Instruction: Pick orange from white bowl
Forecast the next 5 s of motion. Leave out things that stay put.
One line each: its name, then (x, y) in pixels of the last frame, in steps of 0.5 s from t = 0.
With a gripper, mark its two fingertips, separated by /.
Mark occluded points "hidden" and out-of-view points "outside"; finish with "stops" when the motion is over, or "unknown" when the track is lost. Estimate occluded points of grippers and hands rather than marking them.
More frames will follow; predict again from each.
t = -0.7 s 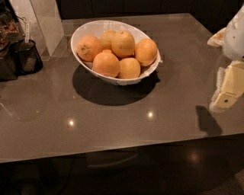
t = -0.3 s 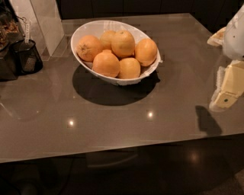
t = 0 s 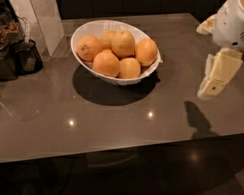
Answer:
robot gripper: (203, 96)/(199, 30) (176, 73)/(170, 12) (165, 63)/(159, 4) (159, 58)/(153, 1) (144, 48)/(138, 0) (143, 47)/(136, 1) (141, 46)/(135, 2) (139, 46)/(133, 4) (138, 46)/(132, 5) (138, 47)/(132, 6) (135, 49)/(130, 11)

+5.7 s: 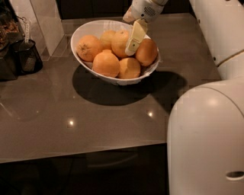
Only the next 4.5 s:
orange: (123, 44) (123, 44) (123, 44) (123, 44) (123, 44) (123, 43) (124, 42) (126, 28) (136, 26) (144, 30)
robot gripper: (129, 53)/(125, 19) (128, 54)/(125, 21) (127, 56)/(125, 24) (126, 56)/(125, 28) (125, 56)/(127, 33) (125, 55)/(127, 33) (126, 53)/(127, 31) (128, 42)/(129, 17) (136, 43)/(138, 15) (143, 47)/(147, 17)

